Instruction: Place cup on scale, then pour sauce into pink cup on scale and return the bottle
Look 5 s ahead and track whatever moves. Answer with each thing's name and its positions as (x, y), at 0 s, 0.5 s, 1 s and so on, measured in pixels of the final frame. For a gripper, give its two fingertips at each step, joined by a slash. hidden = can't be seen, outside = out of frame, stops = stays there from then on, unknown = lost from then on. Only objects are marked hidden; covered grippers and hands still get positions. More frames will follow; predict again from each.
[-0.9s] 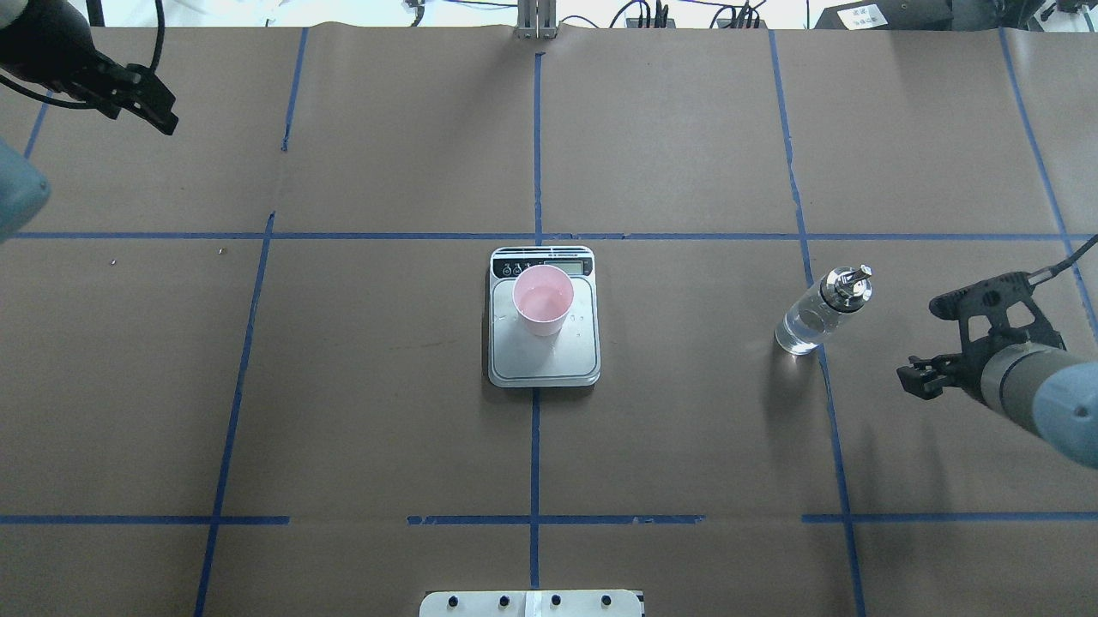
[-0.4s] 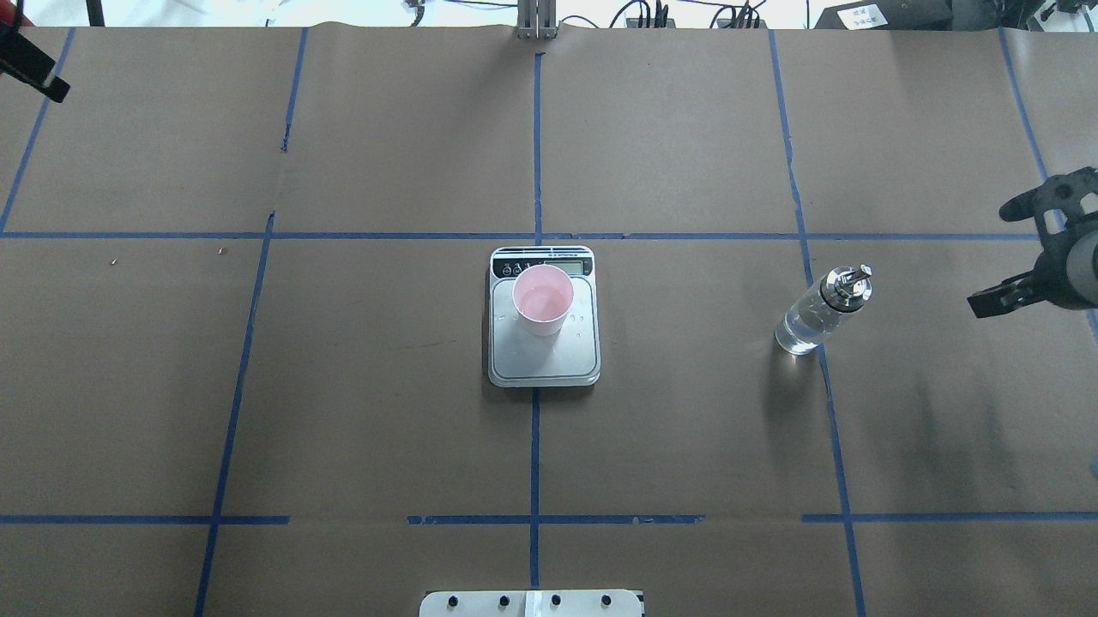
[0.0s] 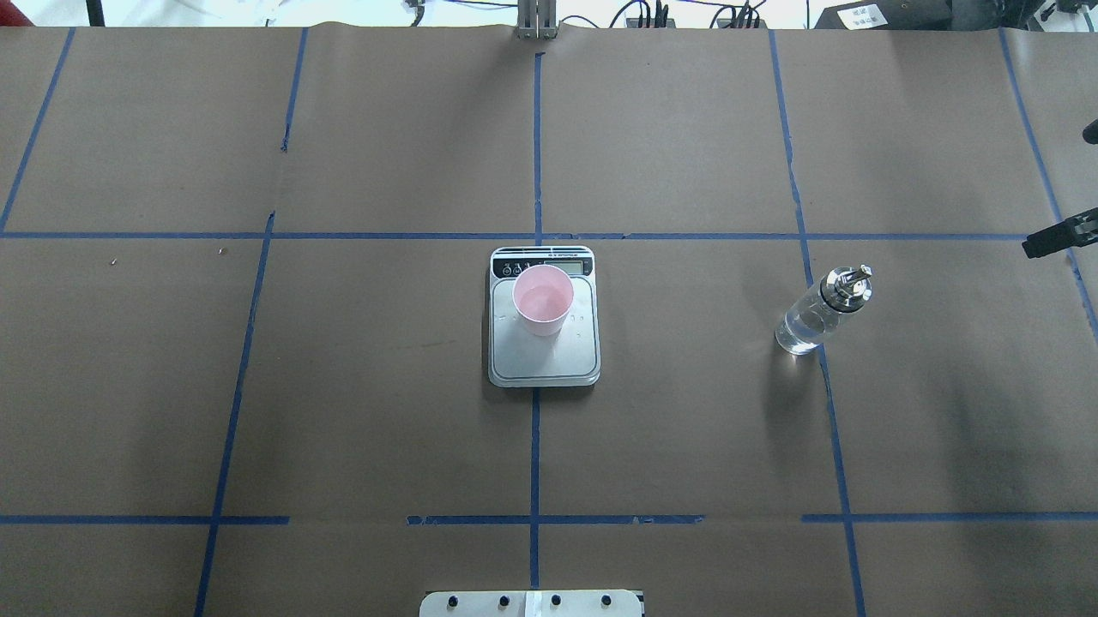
robot's right gripper: (1028, 252)/outside (1093, 213)/outside outside outside outside outside outside stops

